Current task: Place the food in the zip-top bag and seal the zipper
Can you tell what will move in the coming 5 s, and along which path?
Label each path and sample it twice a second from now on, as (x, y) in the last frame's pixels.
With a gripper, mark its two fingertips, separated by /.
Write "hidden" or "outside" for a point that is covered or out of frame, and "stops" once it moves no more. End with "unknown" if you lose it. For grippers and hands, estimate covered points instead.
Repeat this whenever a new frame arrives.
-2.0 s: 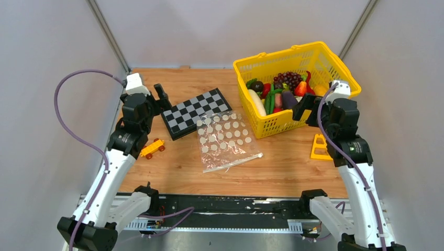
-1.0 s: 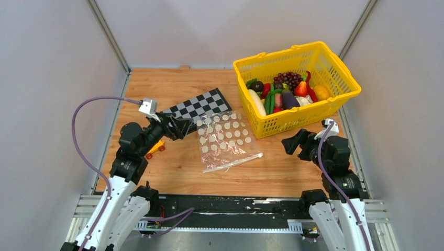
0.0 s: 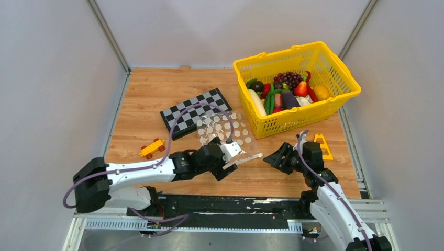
robot's left gripper: (218, 152)/(228, 169) (230, 154)/(238, 171) (230, 154)/(235, 163) (232, 155)/(235, 161) (232, 156)/(237, 165) (234, 158)/(234, 158) (237, 156)/(237, 156) (240, 159)/(240, 159) (242, 161)/(242, 161) (243, 161)/(243, 161) (238, 158)/(246, 165)
robot's right gripper: (264, 159)/(270, 163) (264, 158)/(271, 162) (265, 159)/(272, 164) (265, 159)/(271, 164) (264, 160)/(271, 164) (264, 160)/(270, 164) (260, 157)/(265, 159) (253, 156)/(257, 158) (250, 151)/(254, 153) (250, 151)/(252, 151) (250, 152)/(250, 152)

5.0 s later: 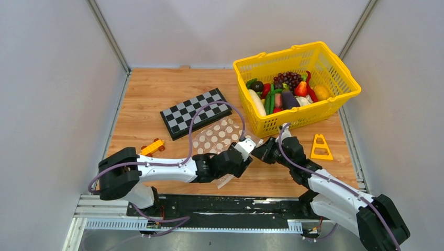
clear polka-dot zip-top bag: (227, 147) (227, 146) (227, 148) (226, 147) (226, 146) (226, 148) (224, 147) (222, 146) (219, 145) (218, 145) (212, 141)
robot's left gripper: (238, 158)/(246, 165) (234, 155)/(242, 163) (233, 152)/(243, 160) (228, 152)/(237, 160) (223, 148)/(234, 156) (222, 145)/(238, 156) (225, 150)/(233, 156) (227, 155)/(228, 156) (228, 155)/(228, 155) (225, 153)/(225, 153) (201, 145)/(201, 145)
robot's right gripper: (250, 152)/(250, 152) (251, 152)/(251, 152) (250, 154)/(251, 154) (250, 154)/(250, 154) (249, 151)/(249, 151) (249, 151)/(249, 151) (249, 152)/(249, 153) (248, 152)/(248, 152) (241, 155)/(246, 155) (231, 159)/(234, 159) (229, 148)/(229, 148)

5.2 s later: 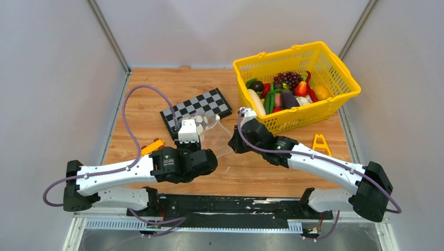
clear polka-dot zip-top bag: (209, 138) (204, 136) (200, 144) stops
bunch of dark red grapes: (287, 80) (287, 80) (287, 80) hidden hidden hidden (278, 87) stops
yellow plastic basket: (296, 89) (296, 89) (296, 89) (295, 89) (289, 91) (284, 93) (280, 94) stops
robot's right gripper: (229, 143)/(229, 143) (222, 143)/(222, 143) (221, 139)/(228, 135) (275, 88)/(289, 88) (247, 109)/(259, 105) (239, 99)/(253, 94) (280, 77)/(298, 79) (272, 82)/(291, 82) (275, 80)/(280, 80) (281, 80)/(282, 80) (281, 79)/(282, 79)

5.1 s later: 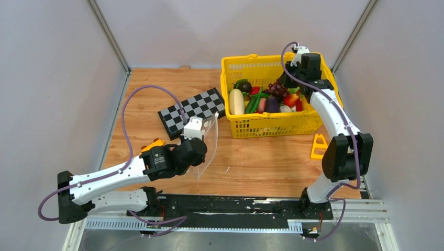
clear polka-dot zip-top bag: (201, 144) (203, 145) (205, 146) (207, 146) (207, 149) (206, 151) stops
bunch of dark red grapes: (278, 90) (277, 91) (270, 94) (261, 98) (249, 109) (228, 120) (221, 123) (220, 119) (212, 124) (214, 128) (217, 132)
robot's left gripper: (202, 147)/(202, 147) (204, 147)/(204, 147) (207, 148)/(207, 148) (210, 149)/(210, 149) (214, 149)/(214, 149) (214, 149)/(214, 149) (211, 146)/(211, 146) (210, 148)/(210, 148) (213, 150)/(213, 150) (209, 147)/(209, 147) (205, 146)/(205, 146)
robot's right gripper: (280, 79)/(281, 79) (279, 76)/(279, 76) (276, 73)/(277, 73) (270, 75)/(271, 75) (250, 89)/(250, 88) (224, 103)/(224, 103) (222, 103)/(222, 103) (220, 98)/(220, 98) (211, 105)/(211, 105) (220, 112)/(220, 112) (223, 118)/(223, 118)

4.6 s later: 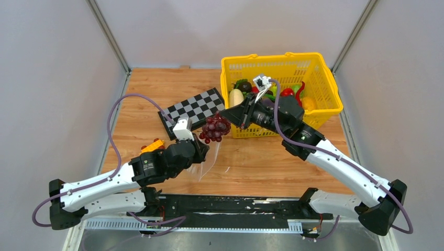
clear polka-dot zip-top bag: (203, 153) (203, 152) (203, 152) (204, 150) (204, 148) (203, 149) (203, 151) (204, 153) (204, 155) (199, 152) (194, 148)
bunch of dark red grapes: (215, 129) (217, 133) (220, 137) (224, 142) (229, 147) (224, 136) (217, 124) (219, 127) (222, 132) (222, 143) (222, 154)
robot's right gripper: (220, 112)/(221, 112) (224, 119)/(224, 119) (229, 127)/(229, 126) (229, 132)/(229, 132) (228, 133)/(229, 132) (223, 114)/(224, 114) (219, 104)/(220, 103) (219, 120)/(219, 120) (219, 115)/(220, 115) (222, 129)/(223, 129) (225, 141)/(225, 141)

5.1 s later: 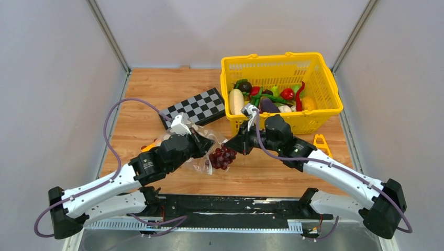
clear polka-dot zip-top bag: (192, 147) (200, 152) (207, 156) (209, 158) (211, 154) (204, 135) (205, 133) (205, 137) (200, 154) (199, 167) (201, 164)
bunch of dark red grapes: (222, 157) (224, 151) (225, 145) (227, 142) (228, 138) (226, 149) (224, 153) (221, 156) (222, 161) (226, 168) (231, 177)
robot's left gripper: (214, 141)/(214, 141) (216, 146)/(216, 146) (220, 145)/(220, 145) (225, 142)/(225, 142) (223, 135)/(223, 135) (220, 131)/(220, 131) (223, 136)/(223, 136) (220, 141)/(220, 141) (219, 157)/(219, 157) (217, 162)/(217, 162) (215, 166)/(215, 166)
robot's right gripper: (224, 145)/(225, 144) (222, 146)/(223, 146) (222, 126)/(222, 125) (221, 121)/(222, 121) (227, 121)/(228, 120) (230, 138)/(231, 138) (225, 139)/(226, 139) (224, 144)/(224, 143) (220, 147)/(221, 147) (223, 156)/(232, 153) (231, 173)/(244, 165)

